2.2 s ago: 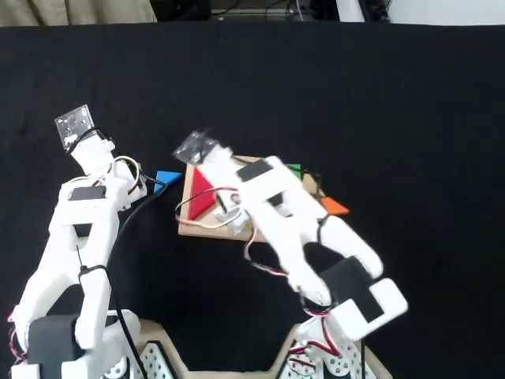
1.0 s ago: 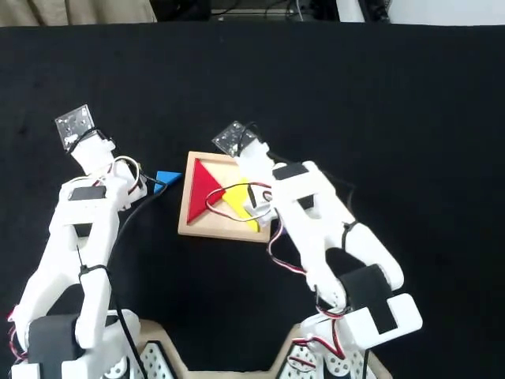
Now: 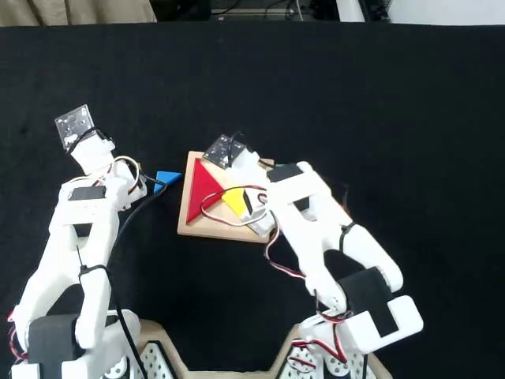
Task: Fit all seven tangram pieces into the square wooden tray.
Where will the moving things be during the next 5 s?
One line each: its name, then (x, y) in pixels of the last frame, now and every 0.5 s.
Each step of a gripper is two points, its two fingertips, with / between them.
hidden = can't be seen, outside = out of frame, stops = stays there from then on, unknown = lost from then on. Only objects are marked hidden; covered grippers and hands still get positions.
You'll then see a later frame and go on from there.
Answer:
square wooden tray: (227, 197) (226, 197) (225, 197) (224, 197) (220, 190) (219, 188) (219, 188) (220, 187) (220, 187) (217, 186) (212, 185)
large red triangle: (202, 191) (201, 191) (200, 190) (200, 190) (197, 179) (196, 177) (196, 177) (197, 176) (197, 177) (197, 173) (198, 167)
large yellow triangle: (244, 199) (243, 199) (241, 199) (240, 199) (236, 194) (235, 193) (235, 192) (235, 191) (236, 192) (231, 195) (224, 198)
small blue triangle: (165, 179) (165, 179) (165, 179) (165, 179) (164, 178) (163, 178) (163, 178) (163, 178) (163, 178) (162, 173) (161, 165)
right gripper: (261, 224)/(273, 213) (259, 227)/(270, 216) (257, 228)/(267, 217) (252, 232)/(261, 220) (234, 217)/(244, 205) (241, 201)/(248, 189) (252, 187)/(257, 176) (257, 185)/(262, 174) (257, 189)/(261, 178) (253, 189)/(258, 178) (250, 187)/(255, 176)

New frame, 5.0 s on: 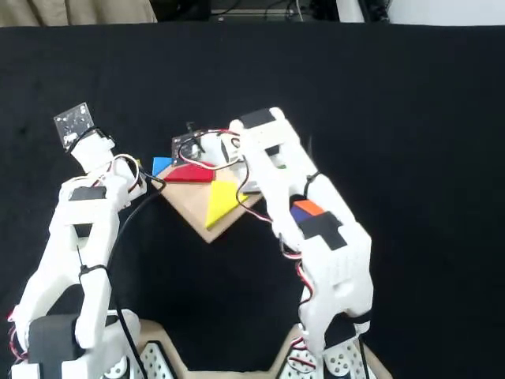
square wooden tray: (212, 185) (212, 185) (212, 185) (212, 185) (213, 184) (219, 179) (223, 176) stops
large red triangle: (198, 167) (198, 167) (198, 167) (198, 167) (199, 167) (208, 159) (215, 154) stops
large yellow triangle: (224, 198) (224, 198) hidden hidden hidden (231, 186) (232, 184) (233, 183) (233, 183) (229, 188) (226, 193)
small blue triangle: (161, 165) (161, 165) (161, 165) (161, 165) (161, 165) (161, 159) (161, 155) (161, 155) (161, 155) hidden hidden
left gripper: (137, 164)/(122, 175) (126, 168)/(111, 180) (69, 189)/(57, 201) (50, 205)/(41, 216) (50, 205)/(41, 216) (51, 203)/(42, 214) (52, 201)/(42, 213) (92, 191)/(80, 200) (157, 181)/(144, 184) (175, 179)/(163, 180) (177, 178)/(164, 178)
right gripper: (250, 187)/(255, 176) (224, 198)/(228, 187) (197, 224)/(197, 212) (204, 229)/(204, 216) (208, 221)/(208, 208) (203, 206)/(204, 194) (212, 175)/(217, 164) (239, 158)/(249, 148) (252, 173)/(263, 163) (248, 184)/(258, 174) (242, 193)/(252, 184)

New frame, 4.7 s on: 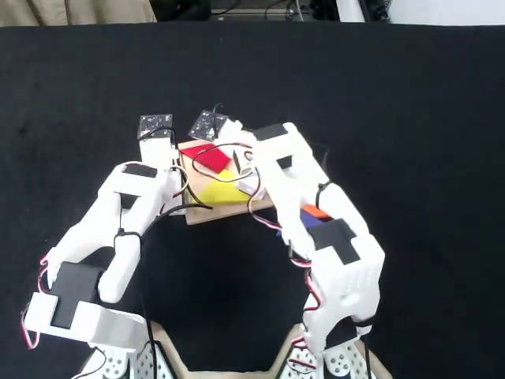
square wooden tray: (223, 177) (223, 177) (225, 177) (225, 177) (230, 185) (241, 205) (247, 219) (243, 221) (233, 224) (228, 217) (225, 204)
large red triangle: (215, 155) (215, 155) (217, 155) (217, 155) (222, 162) (228, 186) (226, 205) (221, 209) (211, 214) (205, 210) (202, 200)
large yellow triangle: (227, 191) (226, 193) (230, 192) (230, 192) (236, 200) (251, 218) (261, 228) (258, 230) (251, 231) (246, 222) (244, 206)
purple triangle: (299, 222) (299, 222) (299, 222) (299, 222) (302, 224) (308, 228) (312, 229) (312, 229) (312, 229) hidden hidden
left gripper: (177, 178)/(164, 178) (177, 178)/(164, 178) (170, 158)/(158, 158) (184, 134)/(171, 136) (198, 134)/(185, 134) (208, 171)/(197, 168) (182, 191)/(171, 186) (136, 188)/(124, 185) (128, 198)/(113, 202) (125, 202)/(109, 208) (125, 201)/(109, 208)
right gripper: (245, 188)/(256, 178) (239, 197)/(249, 187) (255, 209)/(267, 201) (277, 192)/(290, 187) (294, 181)/(308, 178) (296, 183)/(310, 180) (284, 188)/(298, 184) (270, 192)/(283, 186) (255, 195)/(266, 186) (241, 183)/(249, 173) (227, 163)/(234, 151)

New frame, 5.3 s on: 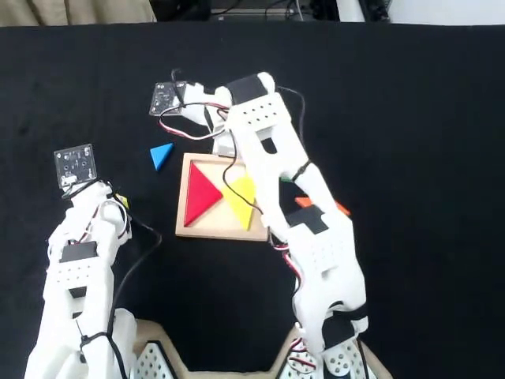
square wooden tray: (223, 197) (223, 197) (223, 198) (220, 199) (218, 201) (215, 203) (213, 207) (206, 215) (203, 219) stops
large yellow triangle: (243, 197) (242, 197) (240, 198) (236, 200) (231, 202) (228, 203) (223, 213) (211, 231) (204, 237) stops
right gripper: (219, 150)/(224, 138) (237, 183)/(242, 172) (251, 209)/(255, 197) (250, 203)/(254, 191) (248, 198)/(253, 186) (247, 194)/(252, 182) (244, 200)/(249, 188) (231, 225)/(236, 213) (214, 238)/(220, 226) (214, 238)/(222, 226) (222, 234)/(230, 222)

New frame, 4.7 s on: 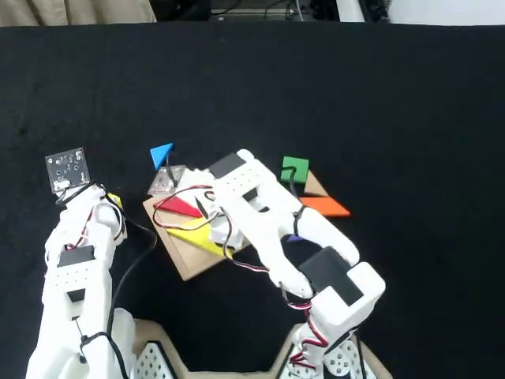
square wooden tray: (203, 219) (203, 219) (203, 219) (203, 219) (224, 212) (234, 200) (233, 198) (231, 197) (228, 198) (222, 202) (219, 205)
large red triangle: (192, 199) (192, 199) (192, 199) (192, 199) (200, 201) (211, 203) (209, 201) (207, 200) (204, 199) (198, 201) (195, 201)
large yellow triangle: (203, 235) (199, 234) (195, 234) (191, 233) (219, 231) (244, 223) (240, 221) (237, 219) (232, 220) (222, 223) (217, 226)
right gripper: (219, 239)/(227, 227) (224, 230)/(233, 219) (229, 221)/(238, 210) (234, 212)/(243, 201) (253, 189)/(260, 178) (251, 167)/(255, 156) (254, 180)/(258, 168) (256, 192)/(262, 180) (254, 196)/(260, 184) (244, 190)/(250, 178) (231, 189)/(238, 178)

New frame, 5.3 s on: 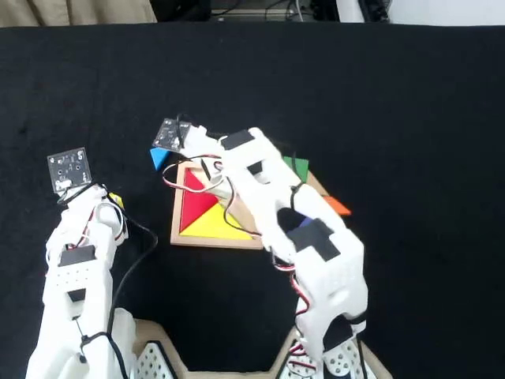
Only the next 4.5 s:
orange parallelogram: (324, 206) (324, 206) (324, 206) (324, 206) (324, 206) (320, 204) (314, 201) (302, 203) (296, 216) (295, 212)
purple triangle: (315, 227) (315, 227) (315, 227) (315, 227) (315, 227) (313, 233) (311, 238) stops
right gripper: (222, 195)/(230, 184) (240, 180)/(249, 169) (264, 184)/(274, 170) (293, 200)/(301, 182) (322, 217)/(328, 193) (324, 217)/(331, 195) (316, 213)/(327, 195) (300, 212)/(316, 199) (288, 211)/(306, 201) (281, 200)/(300, 190)

